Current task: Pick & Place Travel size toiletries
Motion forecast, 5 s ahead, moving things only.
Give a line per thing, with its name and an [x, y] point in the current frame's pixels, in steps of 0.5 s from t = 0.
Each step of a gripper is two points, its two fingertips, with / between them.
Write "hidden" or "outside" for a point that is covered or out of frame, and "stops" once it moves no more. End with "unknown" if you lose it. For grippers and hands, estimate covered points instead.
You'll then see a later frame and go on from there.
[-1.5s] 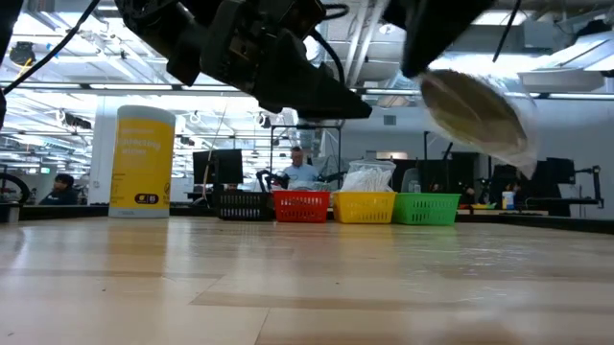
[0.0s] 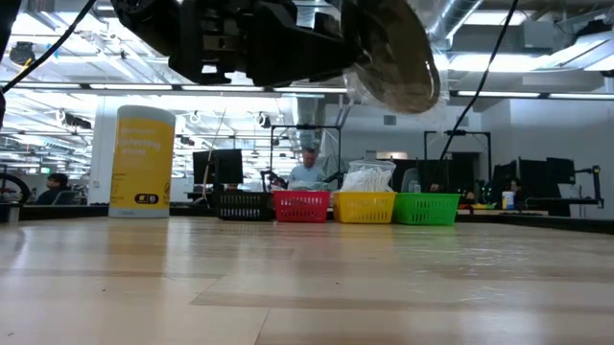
round mirror in clear plastic bag: [394, 50] [398, 50] [402, 50] [403, 65] [374, 135] [308, 118] [304, 135] [300, 153] [300, 162] [301, 169] [301, 179]
robot's left gripper: [377, 56]/[360, 55] [375, 51]/[362, 49] [368, 52]/[367, 52] [366, 71]/[366, 71] [354, 130]/[354, 130] [295, 114]/[295, 114] [277, 132]/[277, 132] [285, 153]/[285, 153] [291, 158]/[291, 158] [290, 173]/[290, 173] [292, 170]/[295, 167]
robot's right gripper: [327, 1]/[327, 1] outside [334, 3]/[334, 3] outside/[346, 4] [376, 39]/[373, 44] [394, 63]/[395, 61] [414, 85]/[415, 85] [419, 122]/[422, 121] [418, 128]/[420, 129] [412, 131]/[414, 131] [412, 131]/[414, 131]

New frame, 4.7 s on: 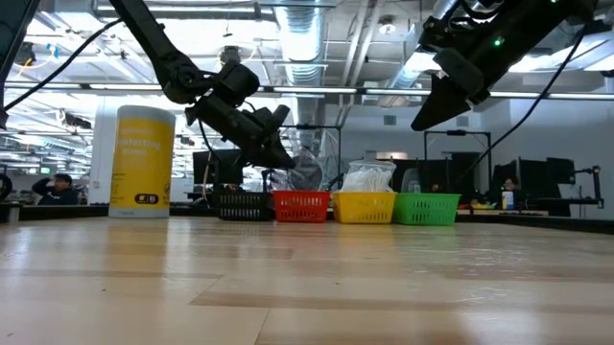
round mirror in clear plastic bag: [301, 172] [301, 182] stops
robot's left gripper: [293, 169]/[294, 168] [290, 171]/[296, 166] [290, 153]/[296, 148] [258, 123]/[260, 117] [223, 98]/[221, 90] [204, 115]/[202, 108] [187, 102]/[181, 93] [179, 96]/[173, 86] [167, 50]/[160, 38] [176, 73]/[169, 62] [181, 99]/[175, 90]
robot's right gripper: [412, 131]/[414, 131] [412, 131]/[414, 131] [414, 132]/[416, 132] [412, 134]/[415, 135] [416, 101]/[418, 104] [429, 102]/[428, 107] [453, 108]/[452, 112] [468, 101]/[467, 106] [481, 70]/[478, 75] [478, 86]/[476, 91] [478, 86]/[476, 91]

